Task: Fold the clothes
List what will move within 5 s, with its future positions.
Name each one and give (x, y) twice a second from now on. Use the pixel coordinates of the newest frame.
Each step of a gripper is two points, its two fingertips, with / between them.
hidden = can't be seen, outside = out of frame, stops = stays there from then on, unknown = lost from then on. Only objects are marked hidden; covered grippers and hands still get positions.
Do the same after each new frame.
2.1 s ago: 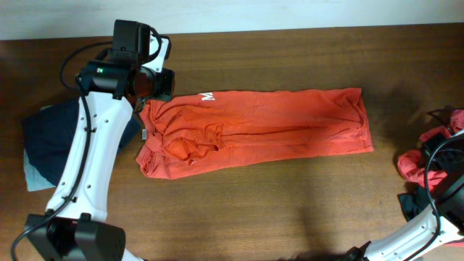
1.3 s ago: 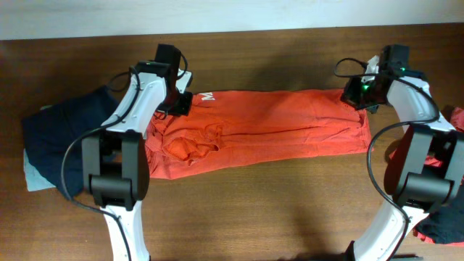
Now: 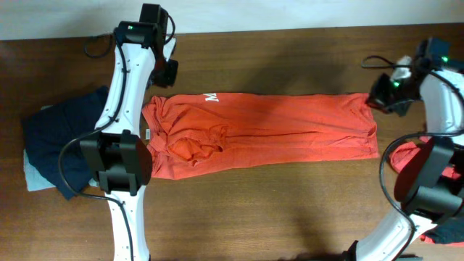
orange-red soccer T-shirt: (255, 133) (261, 127) (267, 122) (278, 122) (280, 122) (261, 122) (255, 122) stops
robot's left gripper: (159, 82)/(164, 83) (178, 114)/(180, 114) (175, 95)/(189, 98) (156, 88)/(174, 92) (190, 116)/(191, 116) (162, 124)/(162, 124) (151, 122)/(169, 124) (138, 68)/(170, 70) (137, 72)/(170, 74) (136, 72)/(169, 75) (132, 71)/(166, 75)
robot's right gripper: (360, 101)/(363, 103) (291, 113)/(292, 114) (316, 111)/(318, 111) (319, 104)/(331, 107) (319, 103)/(333, 106) (327, 100)/(345, 106) (377, 115)/(396, 127) (366, 118)/(381, 129) (352, 118)/(365, 127) (370, 123)/(382, 137) (358, 119)/(368, 132)

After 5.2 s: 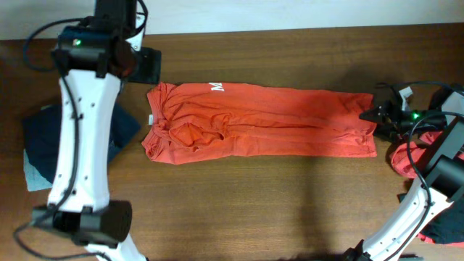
orange-red soccer T-shirt: (255, 123) (255, 123) (255, 123) (291, 126) (296, 122) (268, 126) (250, 128) (248, 128) stops
robot's left gripper: (115, 65)/(154, 69) (106, 63)/(147, 66) (105, 64)/(146, 68) (90, 49)/(140, 54) (72, 46)/(129, 49) (72, 46)/(128, 49) (72, 46)/(128, 50) (76, 46)/(131, 50) (76, 46)/(133, 50) (89, 51)/(138, 56) (88, 51)/(139, 56)
robot's right gripper: (360, 119)/(370, 134) (348, 124)/(360, 135) (352, 135)/(352, 135) (400, 129)/(400, 129) (367, 83)/(367, 83) (237, 103)/(240, 102) (212, 123)/(232, 113) (241, 122)/(241, 122) (214, 98)/(214, 98) (239, 139)/(239, 139) (218, 154)/(219, 154)

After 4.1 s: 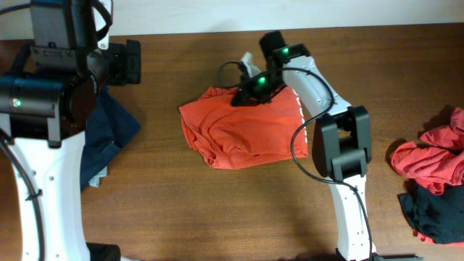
orange-red soccer T-shirt: (246, 127) (246, 127) (246, 127) (246, 127) (245, 128) (244, 130) (243, 132) (242, 133) (244, 133) (256, 130) (262, 130)
robot's left gripper: (78, 48)/(134, 53) (89, 51)/(138, 56) (87, 51)/(139, 56) (83, 48)/(137, 53) (83, 47)/(137, 53) (83, 47)/(137, 52) (83, 44)/(137, 49) (177, 79)/(185, 80) (201, 110)/(207, 111) (177, 97)/(185, 99) (127, 57)/(149, 61)
robot's right gripper: (232, 106)/(232, 106) (232, 145)/(233, 145) (220, 149)/(221, 148) (208, 156)/(219, 147) (213, 155)/(214, 154) (199, 170)/(199, 170) (188, 167)/(195, 158) (280, 113)/(288, 113) (280, 138)/(287, 138) (296, 136)/(304, 137) (301, 92)/(324, 91)

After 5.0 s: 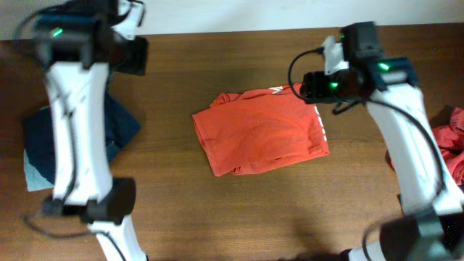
orange-red soccer T-shirt: (262, 130) (262, 130) (263, 130) (264, 130) (265, 130) (265, 130) (274, 130) (289, 129) (297, 125) (287, 128) (277, 132)
robot's left gripper: (127, 57)/(149, 61) (199, 119)/(215, 124) (206, 160)/(214, 163) (200, 172)/(207, 175) (188, 127)/(212, 134) (186, 126)/(210, 133) (147, 89)/(179, 93) (140, 90)/(173, 94) (138, 91)/(171, 95) (137, 91)/(170, 95) (132, 91)/(166, 95)
robot's right gripper: (301, 92)/(324, 91) (302, 102)/(319, 104) (285, 118)/(291, 118) (296, 113)/(301, 113) (327, 83)/(349, 89) (324, 106)/(345, 112) (299, 120)/(307, 121) (320, 126)/(321, 126) (308, 106)/(309, 106) (260, 123)/(260, 123) (305, 112)/(306, 112)

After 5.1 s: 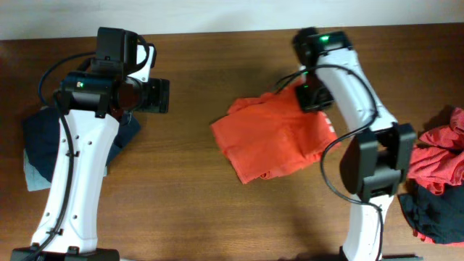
orange-red soccer T-shirt: (275, 133) (271, 133) (268, 133) (268, 132) (264, 134) (263, 133) (264, 132) (275, 143) (278, 146) (278, 146) (268, 145)
robot's left gripper: (132, 91)/(166, 94) (132, 88)/(166, 92) (131, 88)/(167, 92) (131, 88)/(167, 91) (132, 87)/(169, 91) (184, 72)/(212, 82) (223, 103)/(242, 114) (221, 111)/(238, 120) (212, 77)/(232, 87) (109, 76)/(146, 81) (183, 149)/(204, 143)
robot's right gripper: (319, 111)/(320, 111) (312, 103)/(312, 102) (249, 129)/(265, 121) (270, 95)/(271, 95) (233, 124)/(234, 124) (271, 110)/(277, 110) (278, 145)/(281, 145) (296, 167)/(298, 167) (276, 129)/(298, 125) (291, 120)/(317, 121) (308, 142)/(324, 145)

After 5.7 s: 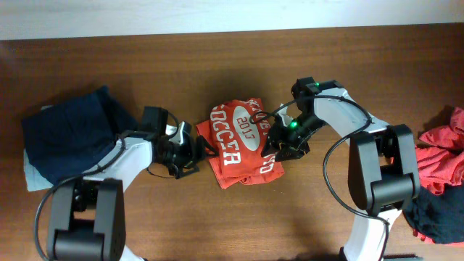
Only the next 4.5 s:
orange-red soccer T-shirt: (242, 143) (242, 143) (242, 143) (243, 143) (245, 143) (246, 144) (237, 137) (232, 139) (228, 143) (226, 144)
robot's left gripper: (198, 166)/(217, 153) (204, 158)/(221, 148) (207, 159)/(226, 151) (211, 152)/(231, 143) (219, 147)/(236, 137) (233, 146)/(234, 146) (229, 136)/(231, 136) (225, 135)/(226, 135) (184, 149)/(211, 142) (179, 101)/(191, 104)
robot's right gripper: (262, 155)/(275, 160) (283, 132)/(301, 135) (276, 133)/(296, 135) (258, 132)/(277, 129) (255, 142)/(272, 143) (252, 144)/(269, 145) (285, 131)/(298, 134) (292, 127)/(306, 131) (282, 127)/(302, 131) (258, 144)/(261, 144)

